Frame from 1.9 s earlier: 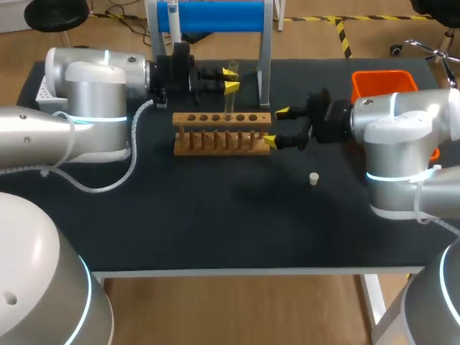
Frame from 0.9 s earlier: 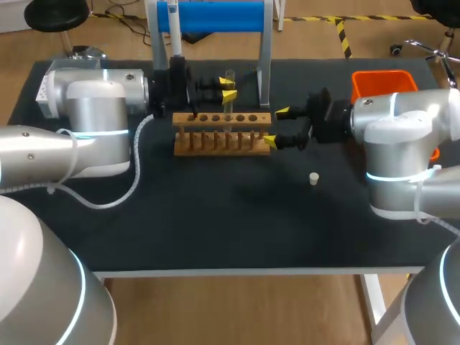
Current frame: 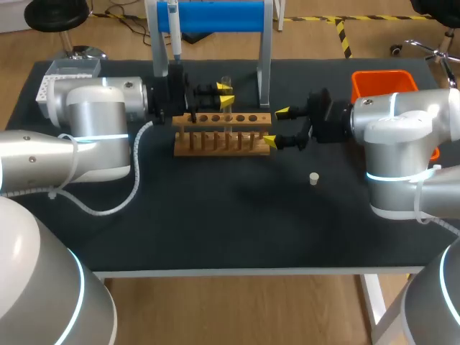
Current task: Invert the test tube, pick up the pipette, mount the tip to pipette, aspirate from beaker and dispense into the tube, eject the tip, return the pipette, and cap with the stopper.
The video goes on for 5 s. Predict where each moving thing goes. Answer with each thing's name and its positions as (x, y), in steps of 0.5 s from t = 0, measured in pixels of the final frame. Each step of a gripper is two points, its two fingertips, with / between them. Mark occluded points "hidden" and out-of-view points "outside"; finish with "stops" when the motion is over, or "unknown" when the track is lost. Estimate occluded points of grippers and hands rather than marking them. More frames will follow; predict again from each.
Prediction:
robot's left gripper: (232, 91)/(234, 97) (233, 94)/(234, 100) (233, 88)/(237, 104) (217, 79)/(223, 104) (172, 93)/(184, 117) (162, 97)/(177, 122) (120, 95)/(141, 115) (38, 102)/(68, 113) (26, 106)/(58, 114) (25, 107)/(59, 114) (24, 97)/(56, 103)

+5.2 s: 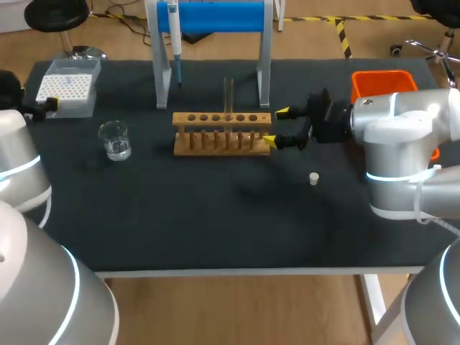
robot's left gripper: (25, 91)/(56, 98) (36, 79)/(65, 85) (48, 77)/(77, 81) (56, 77)/(79, 80) (60, 77)/(79, 78) (62, 77)/(75, 78) (62, 76)/(74, 77) (63, 76)/(74, 77) (63, 76)/(73, 77) stops

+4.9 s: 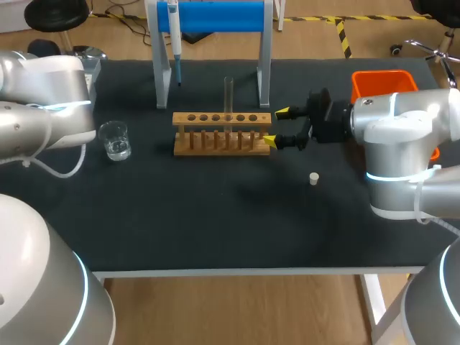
blue pipette tip: hidden hidden hidden hidden hidden hidden hidden hidden hidden (123, 71) (171, 93)
robot's left gripper: (65, 76)/(71, 77) (67, 77)/(69, 77) (66, 74)/(68, 74) (64, 70)/(66, 70) (62, 65)/(65, 65) (61, 55)/(64, 55) (78, 51)/(80, 52) (82, 53)/(84, 55) (82, 53)/(84, 55) (126, 57)/(127, 59) (173, 80)/(174, 82)

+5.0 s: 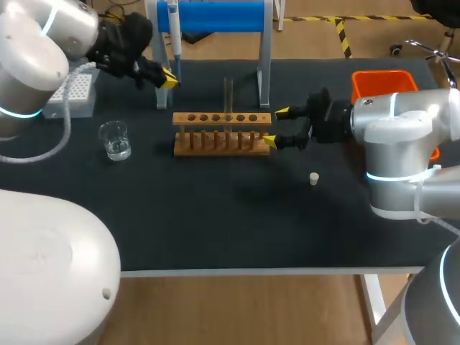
blue pipette tip: (171, 93) (188, 96) (202, 99) stops
robot's left gripper: (173, 80)/(174, 82) (201, 88)/(202, 90) stops
robot's right gripper: (262, 139)/(273, 118) (262, 139)/(273, 118) (262, 139)/(273, 118) (262, 139)/(272, 118) (262, 139)/(266, 113) (254, 139)/(254, 110) (230, 129)/(229, 102) (214, 124)/(213, 97) (200, 119)/(200, 94) (194, 115)/(194, 90) (192, 107)/(192, 94)

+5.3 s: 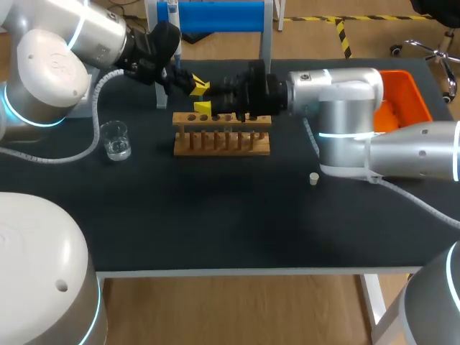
blue pipette tip: (201, 99) (201, 99) (201, 99) (221, 103) (262, 110) (296, 119) (316, 128) (319, 131) stops
robot's left gripper: (205, 88)/(205, 90) (205, 88)/(205, 90) (205, 88)/(205, 90) (202, 80)/(208, 98) (201, 77)/(209, 101) (201, 77)/(209, 101) (201, 77)/(209, 101) (201, 77)/(209, 101) (201, 77)/(209, 101) (181, 68)/(194, 90) (148, 54)/(169, 72)
robot's right gripper: (192, 106)/(191, 94) (190, 105)/(190, 97) (191, 102)/(191, 100) (207, 106)/(207, 104) (251, 113)/(250, 111) (290, 123)/(289, 121) (308, 133)/(307, 131) (308, 136)/(307, 135) stops

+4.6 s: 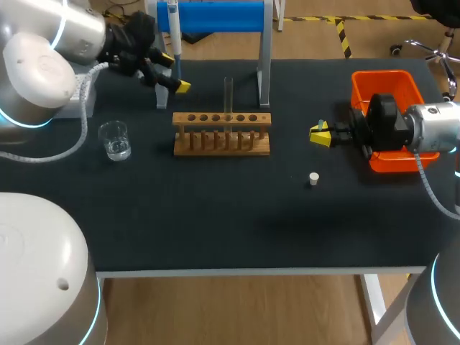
robot's left gripper: (174, 64)/(188, 86) (145, 52)/(167, 70) (140, 45)/(165, 61) (146, 39)/(171, 54) (146, 39)/(171, 54) (146, 39)/(171, 54) (146, 39)/(171, 54) (151, 38)/(178, 51) (160, 37)/(189, 49) (162, 38)/(193, 47) (167, 35)/(198, 42)

